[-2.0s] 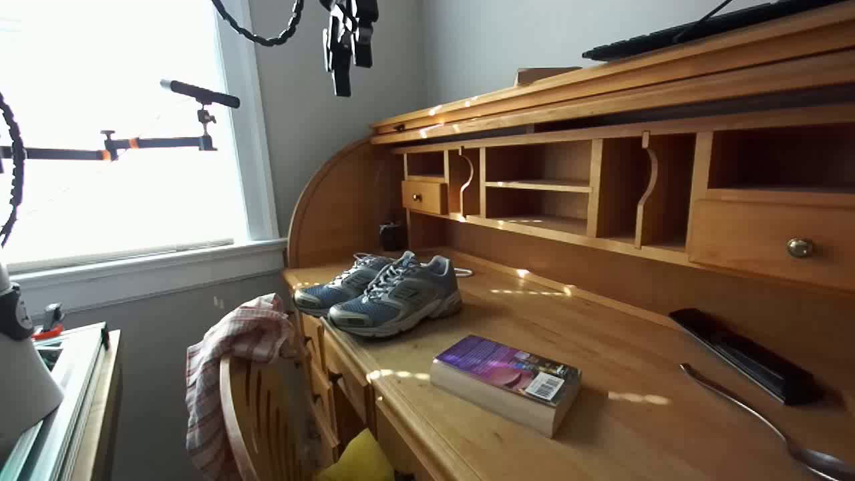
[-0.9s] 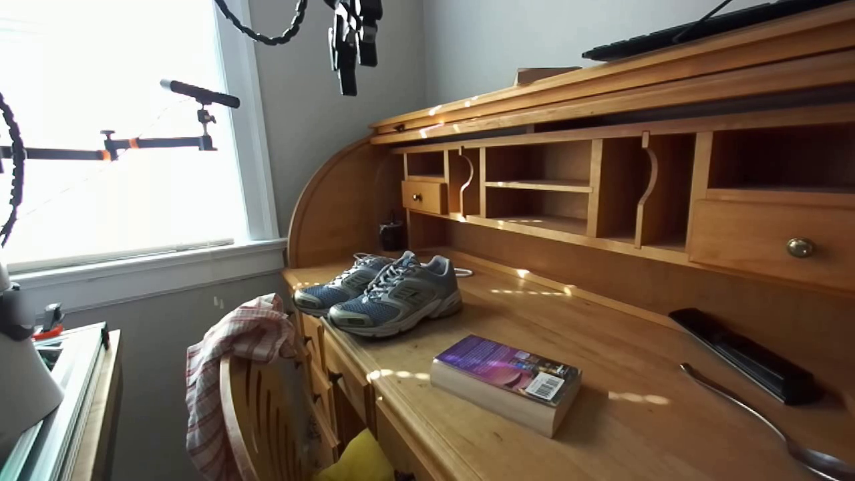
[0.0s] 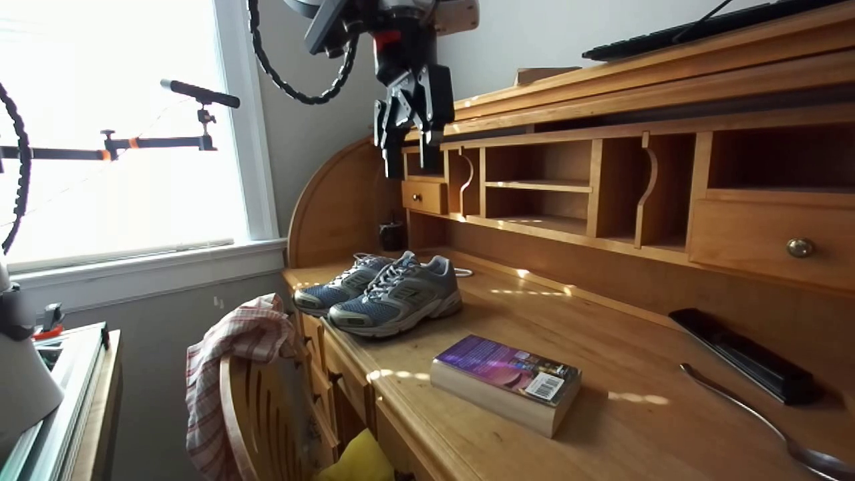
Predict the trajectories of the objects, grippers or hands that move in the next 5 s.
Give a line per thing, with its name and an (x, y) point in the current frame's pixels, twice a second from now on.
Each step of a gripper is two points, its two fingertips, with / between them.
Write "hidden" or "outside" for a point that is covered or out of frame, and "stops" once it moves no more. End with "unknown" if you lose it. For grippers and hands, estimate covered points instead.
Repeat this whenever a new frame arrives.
gripper: (433, 169)/(397, 179) (435, 188)/(399, 194) (437, 243)/(400, 240) (465, 304)/(425, 289) (493, 325)/(463, 305) (495, 342)/(476, 318) (498, 357)/(484, 331) (498, 362)/(485, 337) (500, 356)/(485, 334) (498, 364)/(483, 342) (489, 368)/(470, 348)

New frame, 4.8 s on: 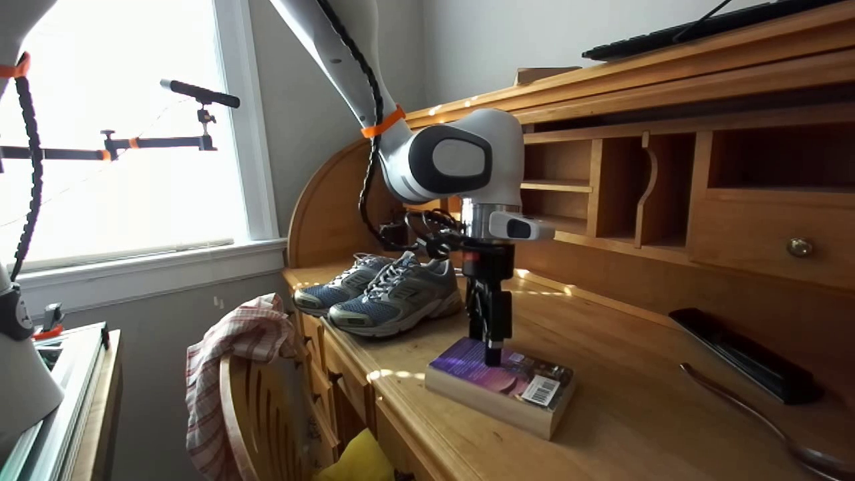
purple paperback book: (501, 385) (494, 394) (493, 401) (495, 407) stops
gripper: (494, 365)/(477, 344) (487, 373)/(463, 355) (487, 380)/(457, 364) (481, 385)/(449, 369) (478, 387)/(445, 371) (477, 383)/(442, 368) (462, 360)/(422, 342) (445, 359)/(398, 334) (431, 386)/(385, 349) (442, 393)/(405, 355) (453, 378)/(421, 350)

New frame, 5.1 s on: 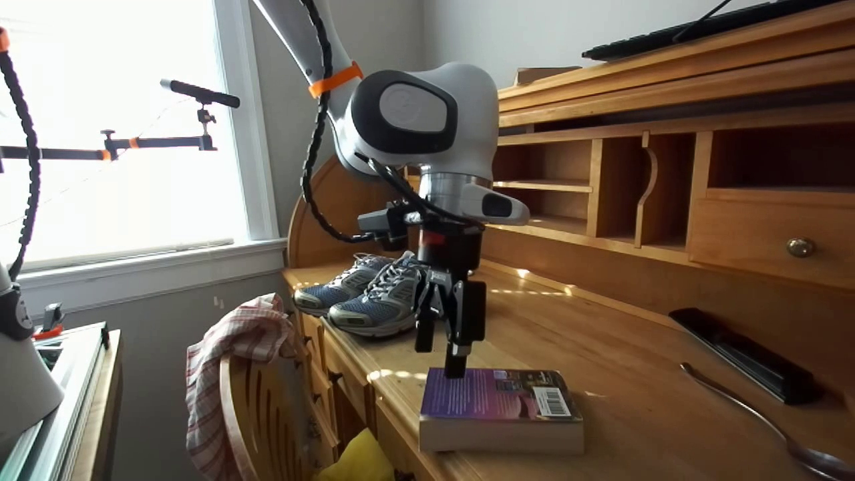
purple paperback book: (500, 412) (500, 412) (503, 413) (509, 418) (516, 424) stops
gripper: (456, 378)/(425, 354) (461, 378)/(430, 360) (469, 388)/(436, 370) (476, 393)/(440, 376) (475, 403)/(438, 384) (466, 416)/(430, 394) (449, 433)/(416, 407) (446, 420)/(412, 395) (482, 389)/(447, 368) (508, 380)/(467, 362) (501, 419)/(458, 394)

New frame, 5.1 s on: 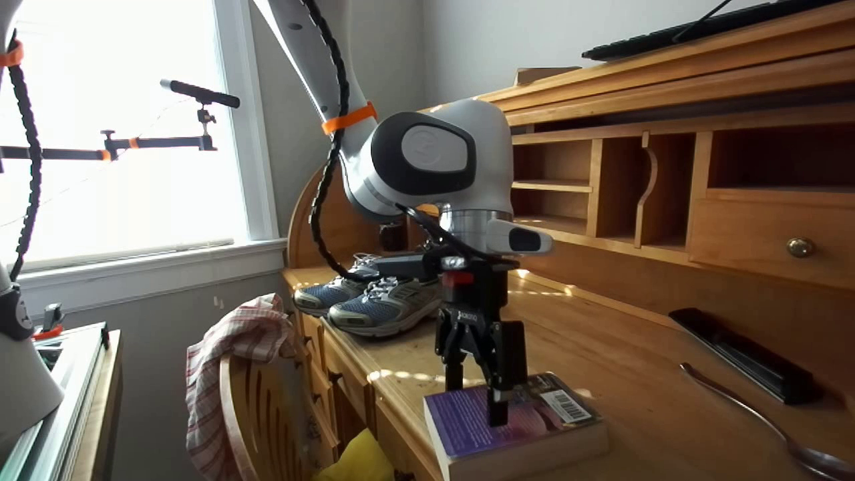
purple paperback book: (513, 429) (523, 435) (524, 444) stops
gripper: (500, 424)/(457, 398) (490, 437)/(462, 420) (458, 442)/(456, 441) (451, 445)/(435, 434) (447, 417)/(404, 396) (453, 414)/(405, 392) (476, 419)/(416, 411) (472, 423)/(410, 434) (476, 413)/(417, 441) (468, 423)/(419, 459) (458, 446)/outside

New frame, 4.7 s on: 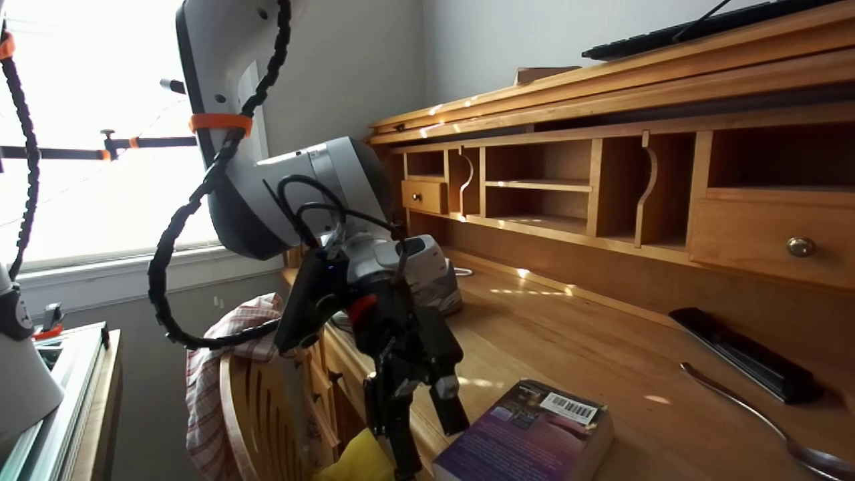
purple paperback book: (526, 449) (526, 449) (526, 449) (527, 449) (532, 446) (538, 444) (527, 427) (515, 408) (511, 384) (506, 367) (501, 359)
gripper: (465, 432)/(420, 471) (457, 456)/outside (476, 473)/outside (498, 469)/outside outside outside outside (496, 435)/(479, 449) (492, 391)/(474, 404) (488, 359)/(471, 373) (482, 345)/(463, 359)

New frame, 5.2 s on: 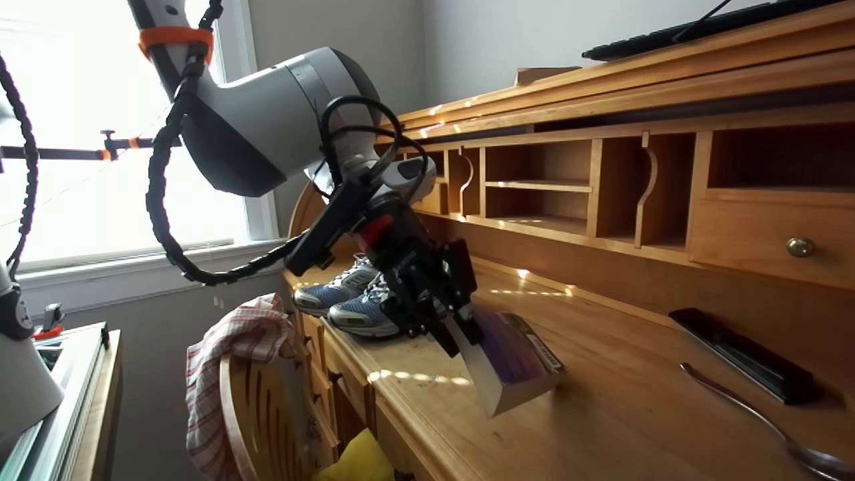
purple paperback book: (500, 357) (496, 348) (495, 344) (497, 347) (494, 370) (488, 402) (488, 402) (492, 400) (494, 397) (496, 398) (502, 419)
gripper: (481, 341)/(463, 354) (478, 315)/(459, 328) (480, 313)/(459, 325) (482, 315)/(460, 325) (474, 355)/(450, 364) (445, 409)/(418, 416) (462, 392)/(420, 404) (475, 413)/(449, 417) (465, 396)/(464, 396) (472, 391)/(472, 391) (487, 413)/(487, 413)

